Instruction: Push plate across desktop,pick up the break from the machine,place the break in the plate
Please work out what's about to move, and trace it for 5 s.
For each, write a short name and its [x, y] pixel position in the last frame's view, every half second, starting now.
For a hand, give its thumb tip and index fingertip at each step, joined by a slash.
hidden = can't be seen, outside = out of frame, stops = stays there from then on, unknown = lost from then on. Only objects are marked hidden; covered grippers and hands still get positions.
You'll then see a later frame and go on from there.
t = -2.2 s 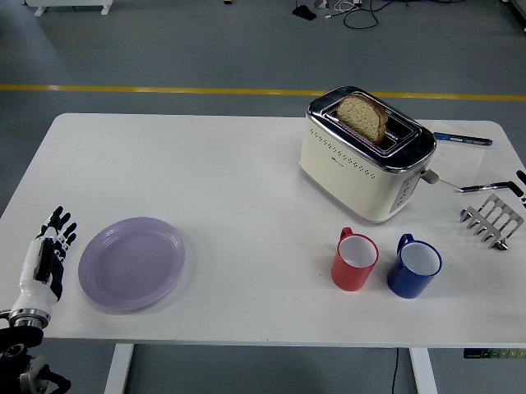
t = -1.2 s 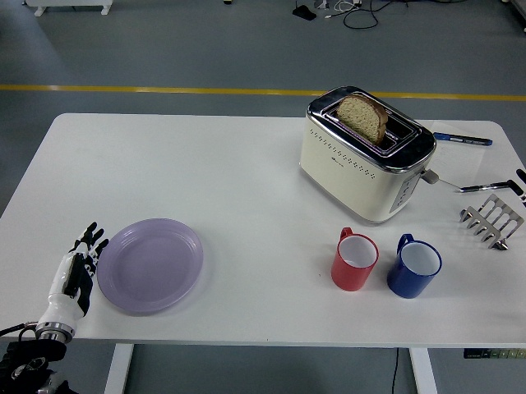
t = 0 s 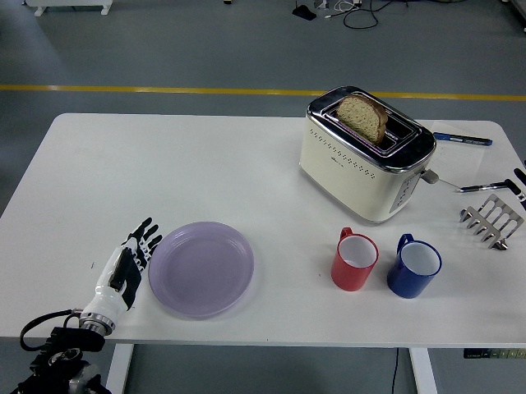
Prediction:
purple plate: [201, 269] [228, 276] [241, 284] [248, 288] stops
left robot hand: [131, 236]/[150, 218] [159, 233]/[179, 216] [173, 233]/[195, 215] [178, 233]/[202, 215] [137, 219]/[159, 203] [67, 196]/[88, 185] [18, 188]/[28, 176] [0, 179]/[6, 166] [2, 174]/[17, 162] [7, 171]/[31, 159] [10, 168]/[35, 157]
right robot hand: [524, 174]/[524, 162] [524, 172]/[524, 160] [524, 171]/[524, 157] [524, 171]/[524, 156] [514, 152]/[516, 130] [494, 120]/[500, 88] [412, 84]/[420, 57] [364, 98]/[369, 66] [353, 108]/[357, 80] [352, 113]/[358, 90] [361, 113]/[367, 95]

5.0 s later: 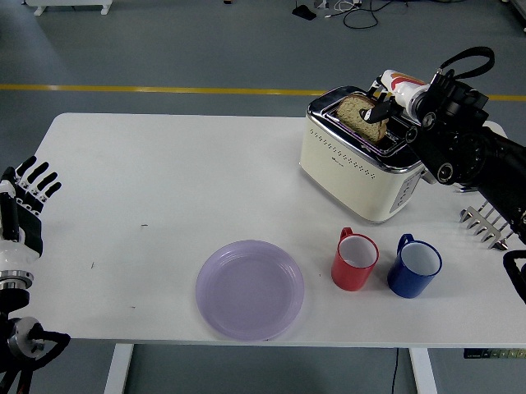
slice of bread: [361, 129] [361, 127] [368, 91] [366, 49] [301, 127] [255, 248] [256, 279] [254, 284] [251, 289] stops
left robot hand: [10, 168]/[35, 157] [8, 168]/[33, 157] [4, 169]/[28, 158] [1, 174]/[25, 163] [2, 181]/[27, 169] [2, 182]/[28, 170] [4, 181]/[29, 169] [4, 179]/[29, 168] [4, 179]/[29, 168] [4, 181]/[29, 170] [5, 185]/[30, 174]
right robot hand: [361, 113]/[367, 95] [362, 113]/[367, 95] [369, 74]/[374, 56] [368, 25]/[373, 6] [309, 98]/[312, 76] [260, 219]/[262, 200] [258, 251]/[258, 234] [251, 251]/[249, 228] [239, 232]/[234, 197] [250, 150]/[244, 104] [392, 54]/[389, 24]

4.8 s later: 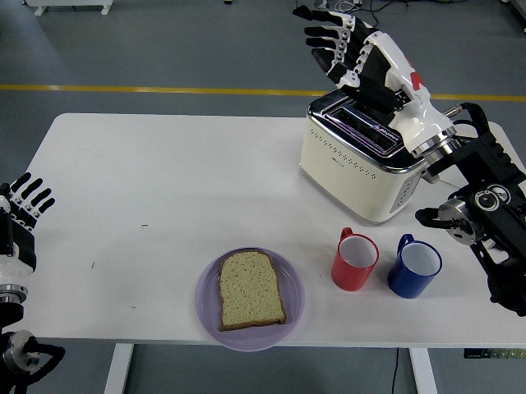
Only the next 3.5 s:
left robot hand: [5, 184]/[30, 173] [6, 187]/[30, 176] [9, 185]/[35, 172] [8, 189]/[34, 177] [9, 189]/[35, 178] [8, 181]/[35, 171] [16, 178]/[44, 169] [21, 177]/[48, 168]
right robot hand: [313, 52]/[300, 12] [510, 58]/[522, 43] [513, 141]/[523, 129] [522, 173]/[513, 154] [519, 170]/[502, 160] [519, 168]/[501, 158] [518, 171]/[500, 162] [519, 172]/[501, 163]

